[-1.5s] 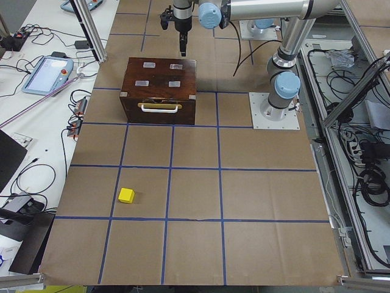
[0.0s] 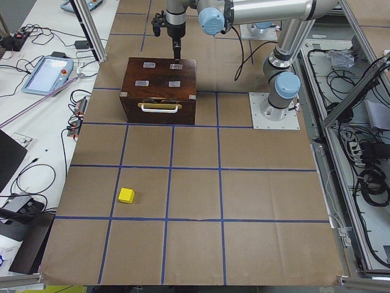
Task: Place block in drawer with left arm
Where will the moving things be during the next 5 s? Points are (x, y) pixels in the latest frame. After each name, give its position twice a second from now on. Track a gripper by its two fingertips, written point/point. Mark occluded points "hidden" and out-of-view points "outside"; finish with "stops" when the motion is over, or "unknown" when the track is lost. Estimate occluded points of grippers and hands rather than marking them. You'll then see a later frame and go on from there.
robot's left gripper: (178, 63)/(177, 50) (170, 79)/(169, 64) (169, 100)/(168, 82) (167, 115)/(165, 96) (167, 121)/(167, 103) (168, 123)/(169, 105) (166, 125)/(167, 107) (163, 127)/(163, 109) (161, 128)/(161, 110) (158, 126)/(159, 108) (157, 127)/(158, 109)

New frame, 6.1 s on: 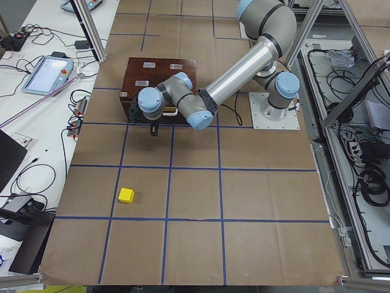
wooden drawer with white handle: (159, 110) (159, 111) (159, 113) (158, 114) (158, 115) (158, 117) (157, 118) stops
robot's left gripper: (156, 131)/(157, 113) (156, 136)/(157, 119) (155, 140)/(156, 122) (155, 142)/(156, 125) (155, 145)/(156, 127) (154, 147)/(154, 129) (153, 150)/(154, 132) (156, 157)/(156, 139) (153, 159)/(154, 140) (147, 166)/(148, 147) (139, 179)/(142, 159)

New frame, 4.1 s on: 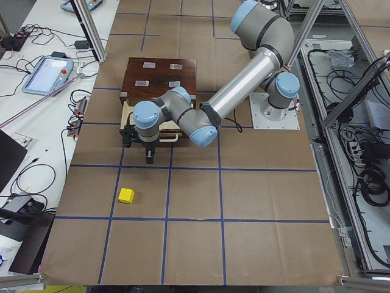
yellow block: (126, 195) (126, 195) (126, 195) (126, 195) (126, 195) (126, 195) (126, 195) (126, 193) (133, 180) (147, 157) (153, 135)
robot's left gripper: (151, 160)/(152, 141) (146, 170)/(148, 151) (135, 182)/(139, 162) (124, 194)/(128, 174) (120, 201)/(125, 182) (123, 204)/(128, 184) (126, 201)/(129, 189) (126, 197)/(128, 185) (135, 177)/(138, 165) (153, 153)/(154, 141) (159, 130)/(159, 119)

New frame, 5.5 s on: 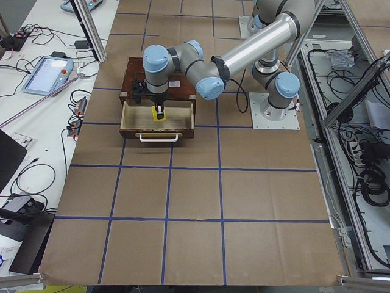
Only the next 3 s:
yellow block: (159, 113) (164, 117) (167, 120) stops
robot's left gripper: (160, 118)/(159, 108) (164, 117)/(163, 107) (163, 118)/(162, 103) (164, 110)/(162, 93) (172, 85)/(167, 70) (177, 61)/(173, 47) (182, 53)/(181, 41)

